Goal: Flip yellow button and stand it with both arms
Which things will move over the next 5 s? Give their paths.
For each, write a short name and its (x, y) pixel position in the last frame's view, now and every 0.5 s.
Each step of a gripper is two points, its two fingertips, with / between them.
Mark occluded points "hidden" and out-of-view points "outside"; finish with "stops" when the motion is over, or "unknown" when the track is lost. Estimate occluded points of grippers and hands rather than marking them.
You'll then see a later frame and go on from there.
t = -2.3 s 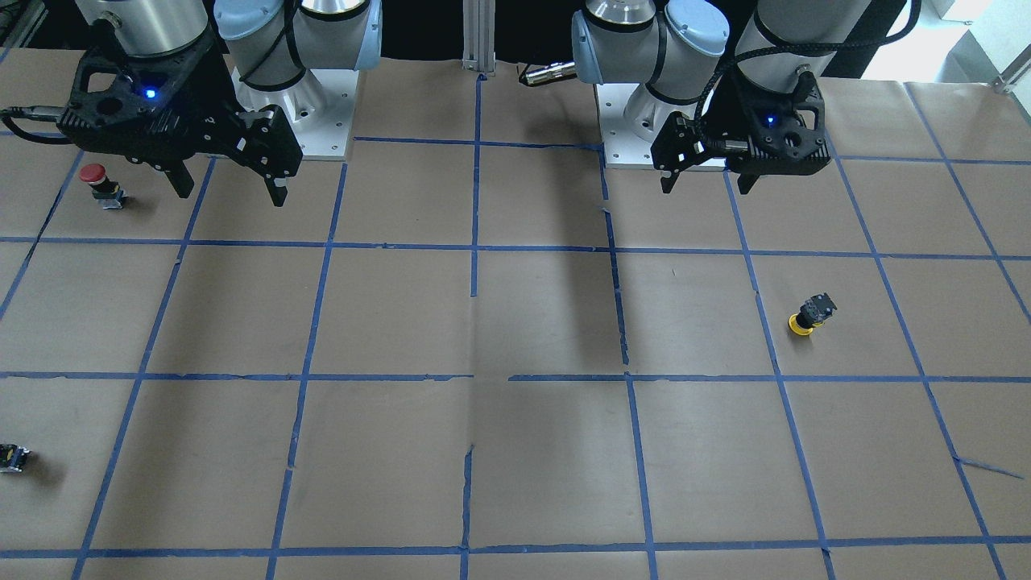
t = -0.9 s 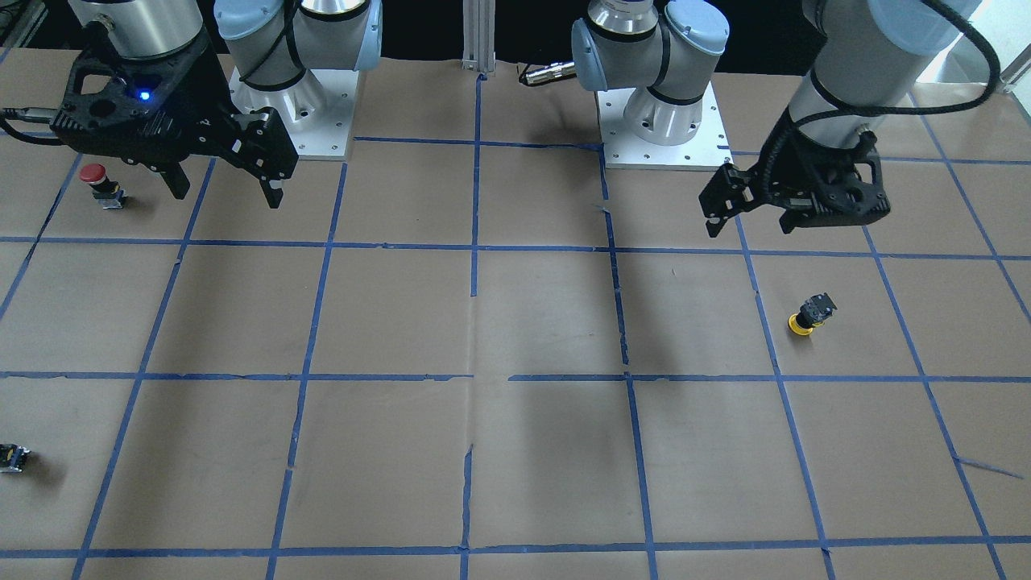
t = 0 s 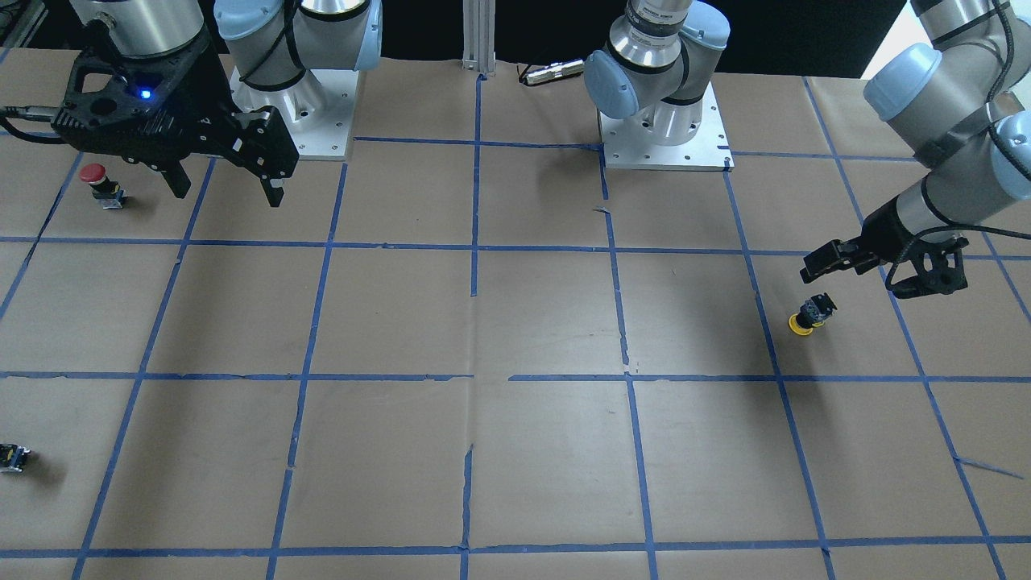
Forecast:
yellow push button: (812, 314) (812, 314) (812, 314) (814, 314) (817, 314) (814, 313) (721, 291) (628, 269) (543, 243) (503, 201) (478, 172)
robot's left gripper: (852, 269)/(804, 277) (835, 278)/(790, 287) (840, 292)/(796, 302) (839, 294)/(796, 303) (830, 296)/(801, 302) (826, 297)/(809, 300) (787, 283)/(772, 285) (663, 262)/(656, 267) (550, 219)/(547, 224) (500, 171)/(501, 176) (489, 138)/(492, 144)
robot's right gripper: (275, 202)/(189, 194) (275, 202)/(190, 193) (276, 202)/(191, 193) (276, 201)/(191, 193) (276, 201)/(191, 192) (277, 199)/(192, 190) (278, 201)/(194, 194) (323, 194)/(256, 194) (359, 169)/(318, 167) (403, 129)/(388, 140) (409, 143)/(397, 149)

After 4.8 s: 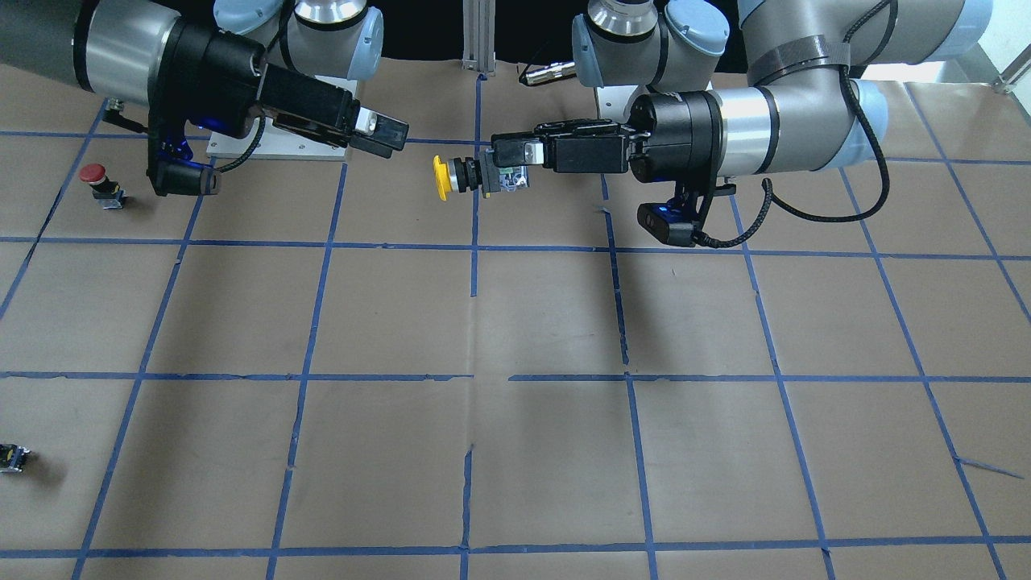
yellow push button: (480, 176) (476, 166) (472, 156) (470, 150) (469, 145) (469, 140) (430, 175) (381, 222) (331, 269) (229, 291) (135, 304)
robot's left gripper: (490, 149)/(493, 155) (486, 128)/(490, 135) (480, 125)/(483, 133) (479, 119)/(483, 127) (479, 111)/(483, 119) (479, 105)/(483, 113) (488, 92)/(499, 114) (536, 149)/(518, 167) (661, 202)/(613, 214) (758, 195)/(690, 195) (773, 193)/(701, 194)
robot's right gripper: (407, 135)/(395, 145) (416, 141)/(406, 147) (427, 116)/(424, 131) (435, 123)/(430, 139) (442, 133)/(436, 146) (448, 136)/(444, 143) (444, 139)/(440, 148) (389, 215)/(380, 224) (332, 268)/(309, 278) (241, 278)/(215, 292) (144, 306)/(117, 325)

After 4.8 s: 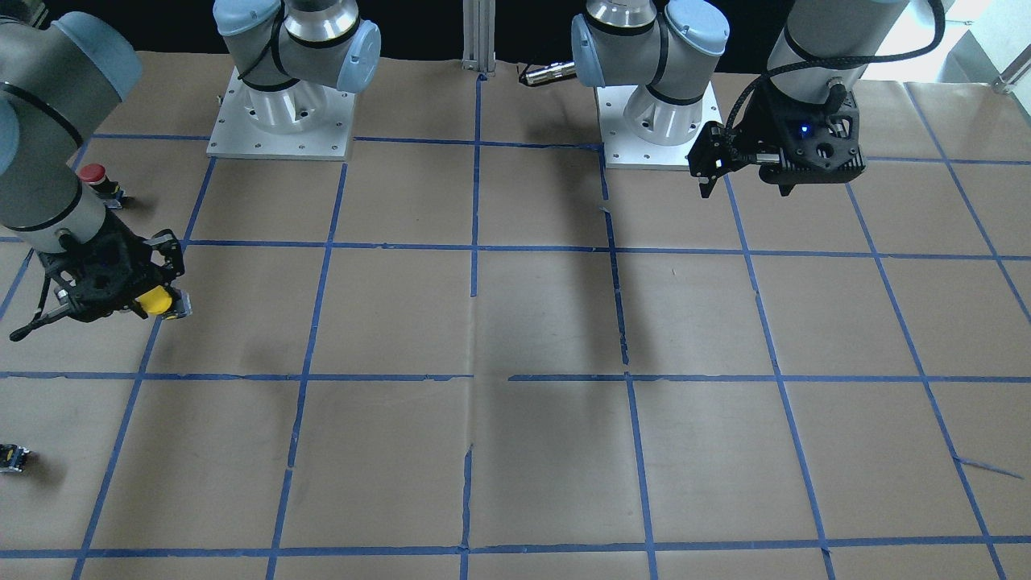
yellow push button: (164, 301) (92, 308) (61, 305) (64, 295) stops
robot's left gripper: (776, 191)/(705, 193) (755, 196)/(683, 195) (741, 193)/(669, 190) stops
robot's right gripper: (180, 295)/(152, 310) (100, 306)/(79, 328) (72, 291)/(60, 313) (67, 280)/(59, 302) (71, 286)/(61, 307) (61, 276)/(39, 317) (25, 271)/outside outside (73, 227)/(10, 294) (185, 161)/(109, 217) (293, 147)/(211, 181)

